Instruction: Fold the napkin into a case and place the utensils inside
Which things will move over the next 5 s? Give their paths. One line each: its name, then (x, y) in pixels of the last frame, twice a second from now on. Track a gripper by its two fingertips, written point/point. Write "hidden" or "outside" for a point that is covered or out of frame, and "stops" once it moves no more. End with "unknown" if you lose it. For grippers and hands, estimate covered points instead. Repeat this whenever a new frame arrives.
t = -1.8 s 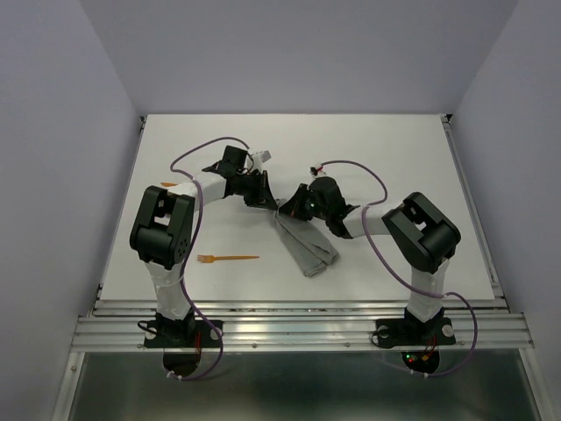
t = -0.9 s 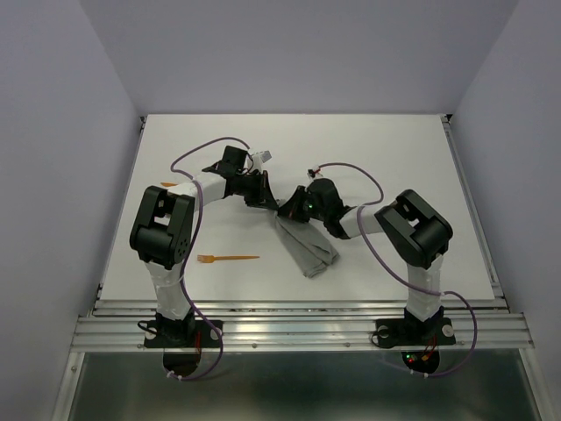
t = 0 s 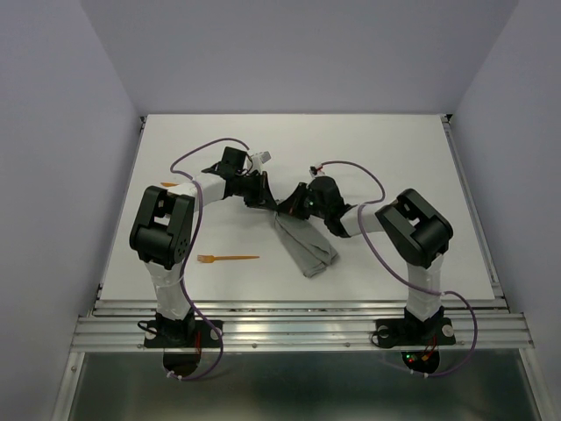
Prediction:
robot's left gripper: (278, 208)/(278, 208) (277, 207)/(277, 207) (279, 205)/(279, 205) (280, 204)/(280, 204) (280, 204)/(280, 204) (280, 204)/(280, 204) (280, 204)/(280, 204) (281, 204)/(281, 204) (281, 204)/(281, 204) (279, 206)/(286, 205) (267, 199)/(286, 197)
robot's right gripper: (275, 208)/(275, 208) (270, 208)/(270, 208) (277, 203)/(280, 204) (293, 206)/(303, 206) (302, 239)/(316, 231) (306, 244)/(318, 236) (312, 243)/(314, 242) (312, 239)/(312, 239) (308, 237)/(308, 237) (302, 243)/(302, 243) (301, 246)/(301, 246)

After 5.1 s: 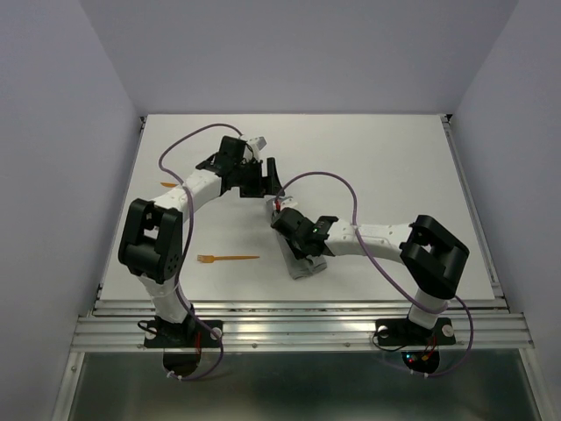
robot's left gripper: (265, 196)/(284, 194) (267, 229)/(267, 229) (282, 248)/(282, 248) (281, 234)/(281, 234) (284, 246)/(284, 246) (286, 247)/(286, 247) (286, 247)/(286, 247) (282, 249)/(282, 249) (271, 235)/(271, 235) (283, 234)/(283, 234) (283, 240)/(283, 240)
robot's right gripper: (301, 247)/(301, 247) (300, 247)/(300, 247) (299, 247)/(299, 247) (299, 247)/(299, 247) (297, 246)/(297, 246) (290, 244)/(290, 244) (288, 248)/(288, 248) (286, 248)/(286, 248) (283, 248)/(283, 248) (282, 248)/(282, 248) (280, 243)/(293, 239)

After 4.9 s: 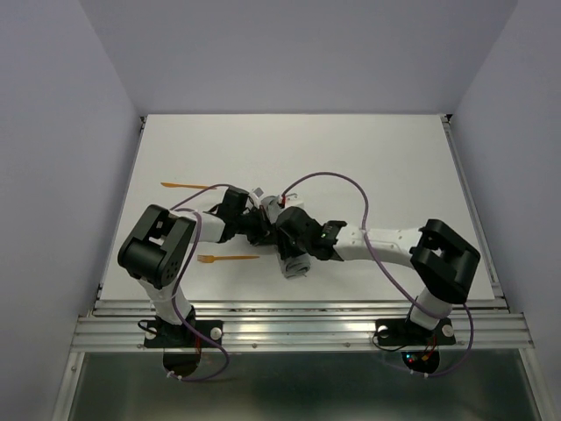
robot's right gripper: (279, 248)/(292, 244) (291, 248)/(291, 248) (285, 259)/(285, 259) (284, 259)/(284, 259) (289, 236)/(289, 236) (276, 225)/(276, 225) (280, 233)/(280, 233) (281, 237)/(281, 237) (273, 228)/(273, 228) (267, 222)/(267, 222) (280, 219)/(280, 219)

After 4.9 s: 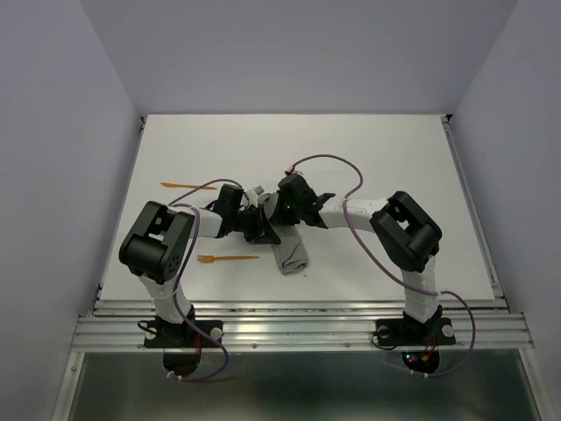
robot's left gripper: (280, 241)/(280, 241) (286, 247)/(286, 247) stops
robot's right gripper: (274, 219)/(274, 219) (287, 220)/(287, 220) (291, 214)/(291, 214) (291, 202)/(291, 202) (289, 202)/(289, 202) (286, 200)/(286, 200) (288, 201)/(288, 201) (287, 199)/(287, 199) (283, 205)/(283, 205) stops

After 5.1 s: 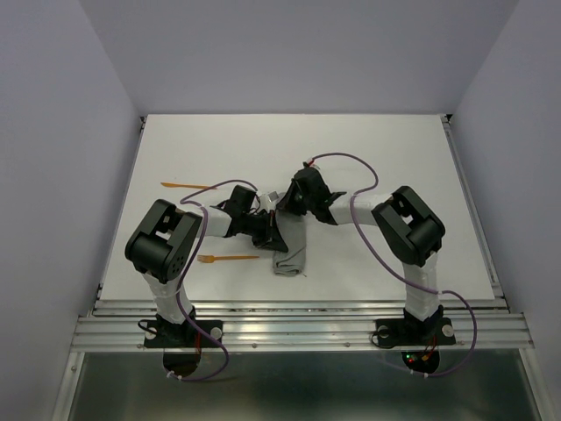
robot's left gripper: (288, 249)/(288, 249) (288, 249)/(288, 249) (288, 249)/(288, 249) (287, 249)/(287, 249) (288, 231)/(288, 231) (267, 225)/(267, 225) (263, 241)/(263, 241) (262, 240)/(262, 240) (261, 239)/(261, 239) (261, 238)/(261, 238) (239, 216)/(239, 216)
robot's right gripper: (279, 204)/(280, 204) (283, 189)/(283, 189) (284, 195)/(284, 195) (286, 200)/(286, 200) (286, 184)/(289, 184) (296, 236)/(298, 236) (286, 259)/(288, 258) (287, 262)/(289, 261) (283, 256)/(285, 255) (277, 263)/(279, 262) (268, 240)/(287, 234)

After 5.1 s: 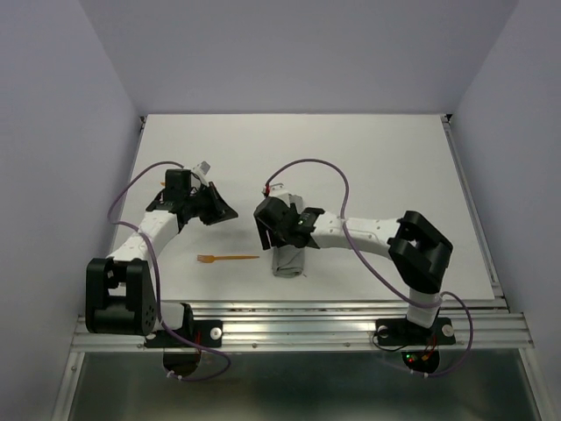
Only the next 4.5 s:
grey cloth napkin: (288, 236) (288, 236) (288, 236) (287, 236) (281, 236) (270, 237) (260, 237) (265, 235) (273, 234) (278, 232)
robot's left gripper: (237, 214)/(237, 214) (236, 215)/(236, 215) (235, 216)/(235, 216) (235, 217)/(235, 217) (233, 217)/(233, 217) (229, 216)/(229, 216) (221, 209)/(221, 209) stops
robot's right gripper: (266, 239)/(287, 233) (270, 239)/(286, 234) (268, 231)/(282, 227) (274, 234)/(280, 232) (273, 235)/(273, 235) (255, 237)/(255, 237) (252, 232)/(252, 232) (260, 224)/(260, 224) (270, 226)/(270, 226) (279, 225)/(279, 225)

